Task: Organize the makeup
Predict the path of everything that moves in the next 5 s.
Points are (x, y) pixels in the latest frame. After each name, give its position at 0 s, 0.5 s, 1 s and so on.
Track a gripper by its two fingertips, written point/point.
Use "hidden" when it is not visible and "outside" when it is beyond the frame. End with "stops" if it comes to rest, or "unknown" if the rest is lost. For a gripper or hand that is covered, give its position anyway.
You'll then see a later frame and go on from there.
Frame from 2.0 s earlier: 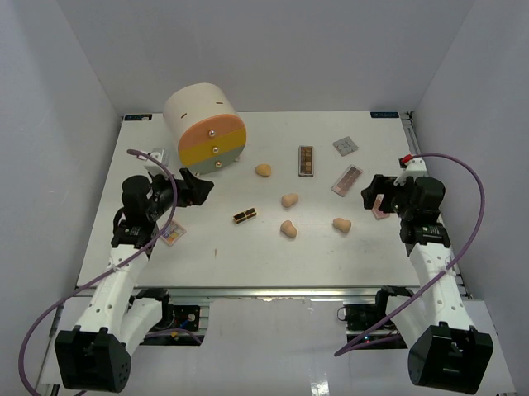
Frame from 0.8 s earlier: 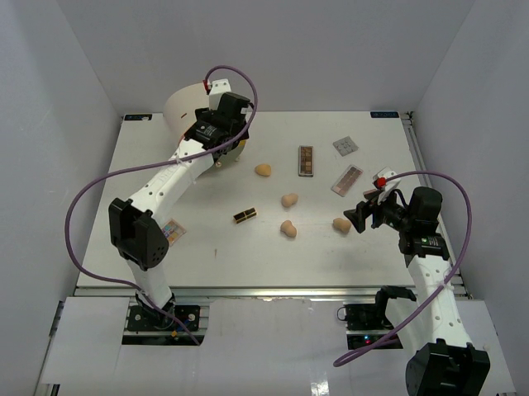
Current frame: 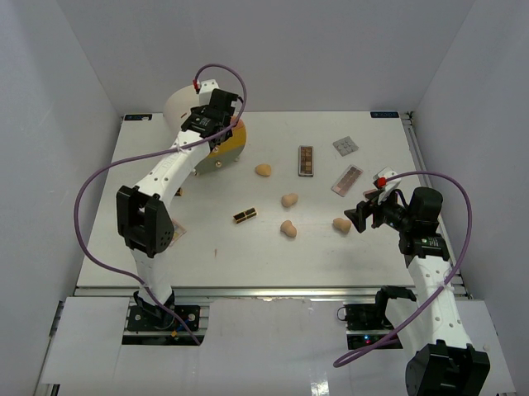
orange drawer with gold knob: (211, 130) (211, 130) (216, 140) stops
black and gold lipstick: (245, 216) (245, 216) (245, 216) (245, 216) (245, 216) hidden hidden (245, 217) (247, 219) (248, 222) (243, 196)
robot's left gripper: (203, 134)/(218, 130) (209, 135)/(216, 133) (220, 154)/(227, 152) (224, 158)/(232, 156) (219, 159)/(245, 152) (238, 188)/(262, 196) (244, 222)/(260, 237) (249, 197)/(264, 211) (247, 205)/(257, 217) (246, 213)/(251, 218) (263, 190)/(269, 195)
robot's right gripper: (345, 211)/(365, 195) (345, 210)/(365, 195) (345, 210)/(365, 195) (345, 210)/(365, 195) (345, 210)/(365, 195) (341, 215)/(359, 195) (336, 225)/(350, 200) stops

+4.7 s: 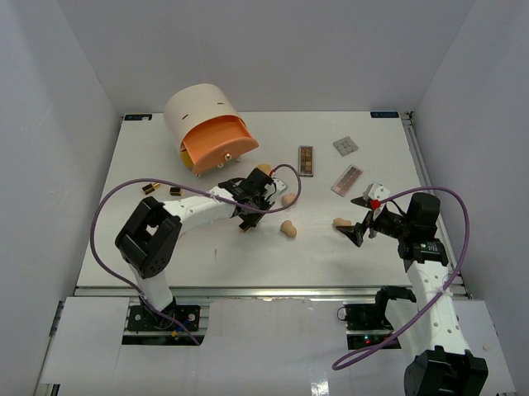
black and gold lipstick: (249, 223) (239, 178) (228, 132) hidden hidden (229, 139) stops
robot's left gripper: (250, 217)/(255, 221) (260, 147)/(267, 152) (225, 115)/(232, 119) (216, 119)/(235, 129) (186, 115)/(214, 118) (132, 184)/(147, 162) (135, 193)/(149, 171) (137, 198)/(149, 176) (144, 198)/(146, 180) (149, 194)/(147, 176) (151, 199)/(148, 181)

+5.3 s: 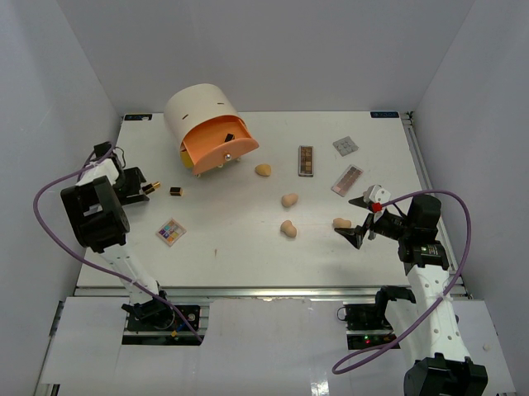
black lipstick base with gold tube: (150, 188) (152, 189) (155, 190) (156, 192) (157, 189) (162, 188) (165, 188) (172, 188) (178, 190) (183, 193) (191, 200)
black lipstick cap: (176, 191) (176, 191) (176, 191) (176, 191) (176, 191) (177, 191) (179, 192) (185, 194) (191, 197) (196, 201) (205, 208)
robot's left gripper: (147, 200)/(144, 182) (149, 198)/(147, 185) (151, 194)/(150, 187) (150, 195)/(151, 188) (152, 191)/(153, 184) (160, 190)/(161, 183) (160, 191)/(161, 184) (168, 191)/(170, 184) (176, 191)/(178, 185) (179, 196)/(182, 190) (190, 201)/(193, 195)
robot's right gripper: (334, 227)/(348, 202) (334, 227)/(348, 202) (334, 227)/(348, 202) (331, 232)/(343, 204) (331, 234)/(342, 205) (331, 234)/(342, 206) (331, 235)/(342, 206) (331, 235)/(341, 206) (331, 235)/(342, 206) (331, 235)/(341, 207) (327, 238)/(336, 209)

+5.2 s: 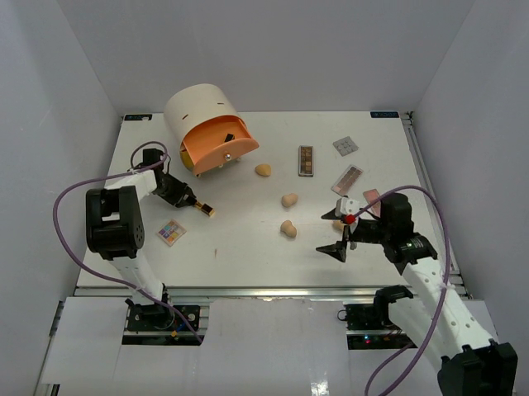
black lipstick base with gold tube: (194, 202) (190, 206) (179, 205) (162, 211) (158, 213) (157, 214) (158, 214) (159, 214) (163, 215) (171, 220) (180, 217)
black lipstick cap: (207, 210) (209, 212) (209, 212) hidden hidden (209, 212) (209, 212) (209, 212) (209, 212) (217, 218) (229, 229)
robot's left gripper: (190, 204)/(194, 198) (190, 209)/(194, 204) (172, 204)/(176, 198) (154, 211)/(158, 205) (147, 211)/(151, 204) (149, 213)/(153, 206) (149, 212)/(154, 206) (151, 212)/(155, 205) (155, 214)/(159, 208) (164, 220)/(168, 213) (174, 214)/(177, 208)
robot's right gripper: (315, 247)/(320, 218) (265, 254)/(267, 226) (233, 242)/(230, 216) (213, 233)/(209, 208) (211, 219)/(213, 197) (211, 217)/(212, 198) (207, 216)/(206, 199) (207, 216)/(205, 202) (210, 216)/(209, 207) (216, 221)/(215, 215) (229, 233)/(228, 226)

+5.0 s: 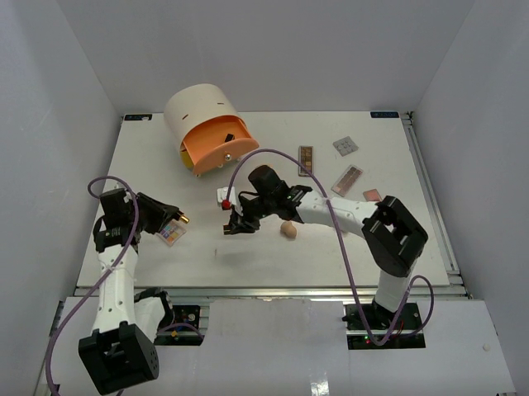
black lipstick base with gold tube: (180, 217) (192, 206) (197, 191) (200, 182) (203, 181) (207, 183) (209, 183) stops
black lipstick cap: (229, 229) (233, 238) (236, 220) (235, 207) (230, 197) (224, 188) (224, 197) stops
robot's left gripper: (174, 214)/(177, 208) (186, 199)/(189, 196) (185, 174)/(187, 174) (191, 170)/(192, 172) (198, 172)/(198, 175) (200, 172)/(200, 175) stops
robot's right gripper: (229, 233)/(228, 226) (233, 244)/(231, 237) (240, 222)/(239, 217) (235, 206)/(233, 201) (228, 195)/(226, 191) (224, 188)/(222, 184) (226, 198)/(224, 194) (225, 198)/(223, 193) (223, 196)/(221, 192) stops

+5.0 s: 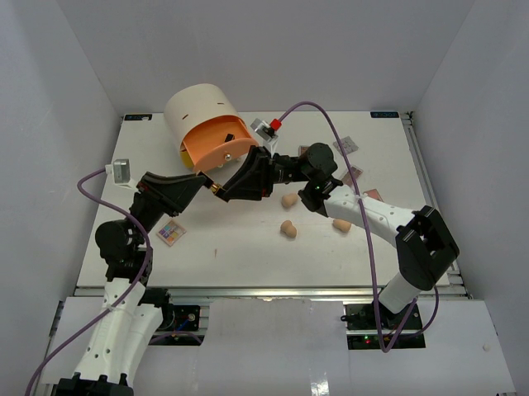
black lipstick base with gold tube: (212, 185) (212, 184) (213, 183) (218, 183) (226, 179) (240, 192) (241, 188) (228, 160) (213, 117) (213, 126) (215, 136)
black lipstick cap: (222, 194) (221, 192) (220, 189) (224, 188) (231, 184) (244, 199) (245, 197) (231, 169) (216, 125) (214, 134) (215, 145)
robot's left gripper: (203, 174)/(204, 176) (204, 176)/(206, 178) (207, 175)/(209, 177) (213, 177)/(214, 179) (222, 171)/(225, 174) (241, 183)/(243, 185) (245, 193)/(248, 195) (220, 147)/(226, 147) (207, 103)/(215, 102) (210, 117)/(218, 117) (204, 120)/(221, 120)
robot's right gripper: (222, 195)/(220, 190) (219, 192)/(218, 188) (219, 189)/(218, 187) (224, 188)/(222, 186) (231, 184)/(229, 182) (234, 180)/(229, 172) (241, 178)/(237, 167) (281, 179)/(283, 161) (301, 224)/(304, 203) (308, 225)/(312, 205) (312, 223)/(317, 202)

